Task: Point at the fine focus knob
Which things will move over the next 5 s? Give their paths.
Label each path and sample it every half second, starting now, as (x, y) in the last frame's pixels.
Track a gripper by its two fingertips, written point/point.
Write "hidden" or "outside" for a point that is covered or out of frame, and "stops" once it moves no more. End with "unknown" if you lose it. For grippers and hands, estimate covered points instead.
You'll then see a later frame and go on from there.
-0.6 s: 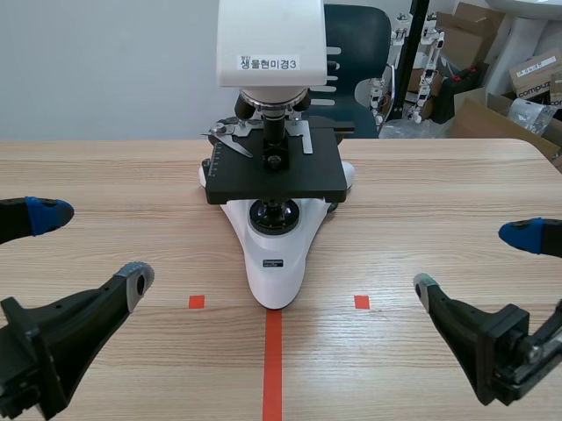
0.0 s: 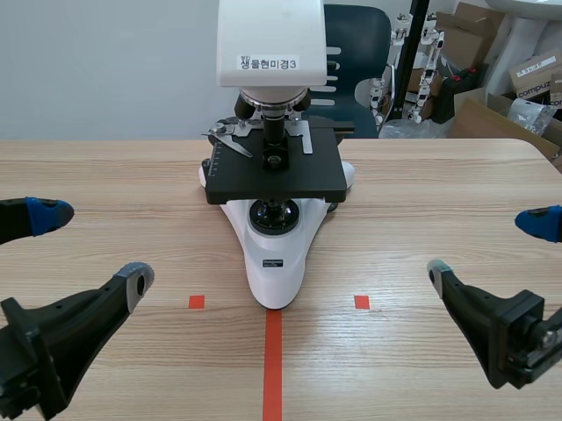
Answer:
robot's right gripper: (450, 268)/(534, 224) (461, 263)/(536, 223) outside outside (503, 106)/(503, 105) (446, 109)/(447, 109) (439, 109)/(440, 108) (396, 116)/(396, 116) stops

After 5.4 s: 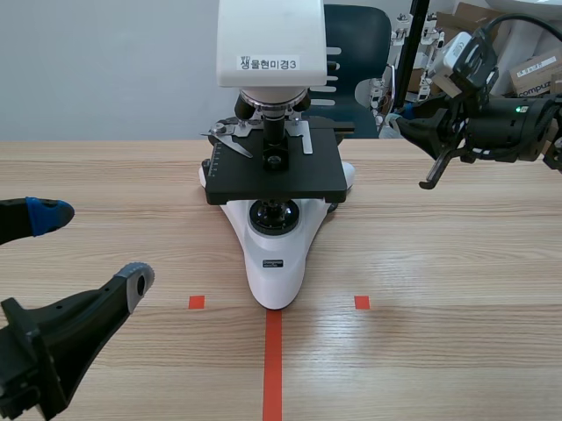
robot's right gripper: (396, 115)/(396, 115) (396, 115)/(396, 115) (396, 115)/(396, 115) (396, 115)/(396, 115) (396, 115)/(396, 115) (464, 106)/(491, 84) outside (447, 141)/(521, 85) (401, 174)/(481, 142) (386, 157)/(485, 114) (374, 180)/(465, 130)

